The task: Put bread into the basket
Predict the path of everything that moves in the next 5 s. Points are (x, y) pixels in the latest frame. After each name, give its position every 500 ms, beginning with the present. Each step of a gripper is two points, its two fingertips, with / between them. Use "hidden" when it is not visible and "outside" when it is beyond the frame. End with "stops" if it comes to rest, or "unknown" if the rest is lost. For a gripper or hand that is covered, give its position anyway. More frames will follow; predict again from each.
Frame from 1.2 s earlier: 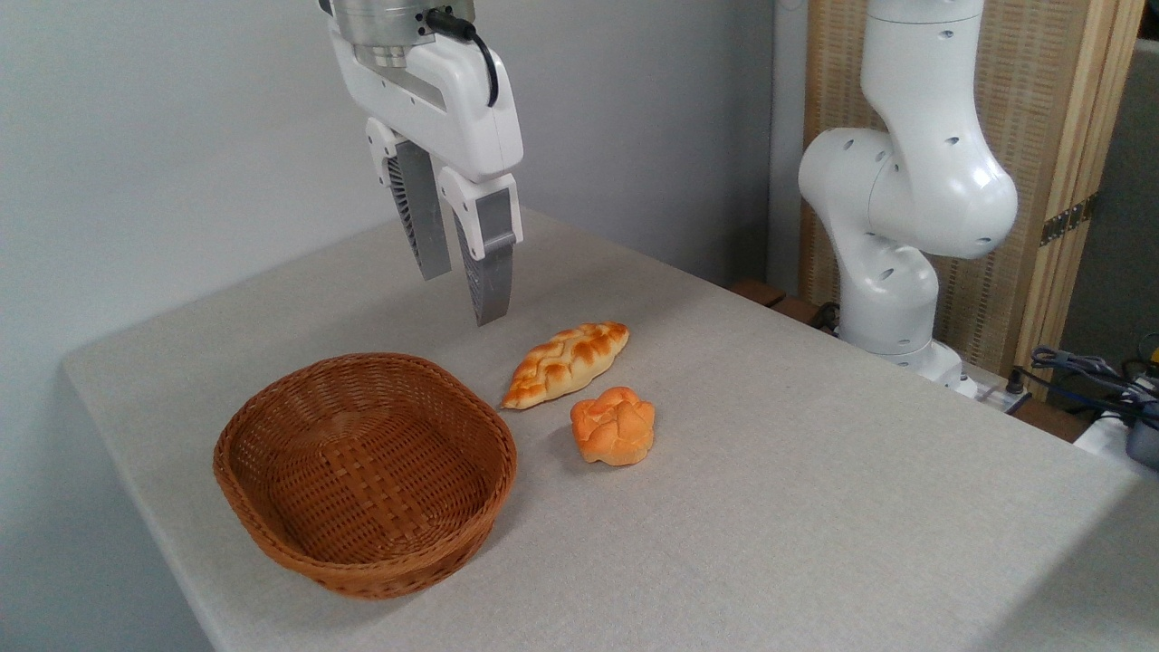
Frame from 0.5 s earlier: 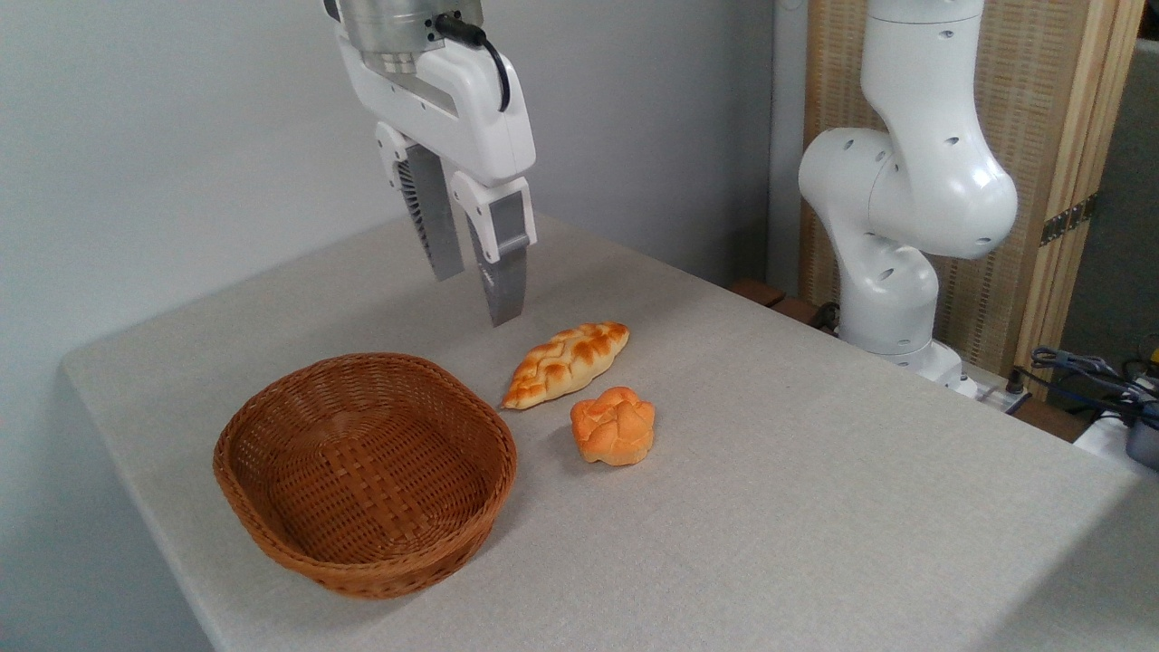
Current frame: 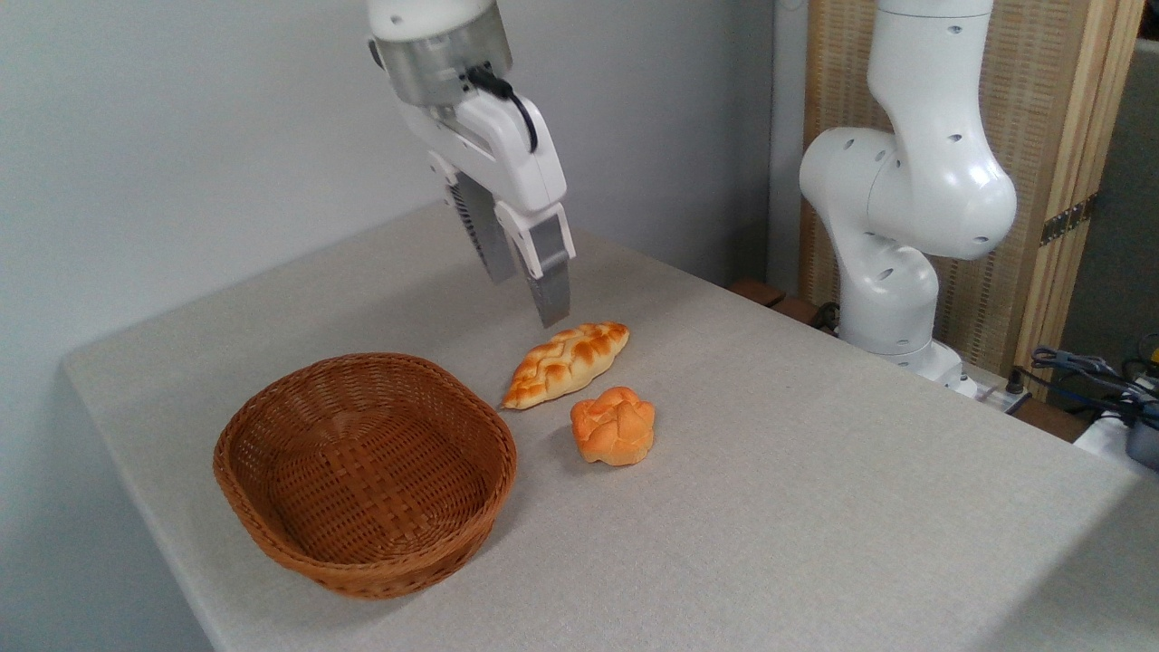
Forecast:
long braided bread: (567, 364) (567, 364) (567, 364) (565, 364) (563, 364) (515, 343) (468, 323) (420, 302) (321, 389) (326, 406) (333, 460)
robot gripper: (556, 321)/(503, 277) (597, 360)/(556, 322) (602, 369)/(565, 334) (597, 374)/(566, 344) (592, 379)/(567, 355) (542, 354)/(522, 333) (492, 330)/(476, 310) (442, 306)/(431, 288) (339, 397)/(337, 377) (341, 411)/(339, 391) (350, 410)/(341, 363)

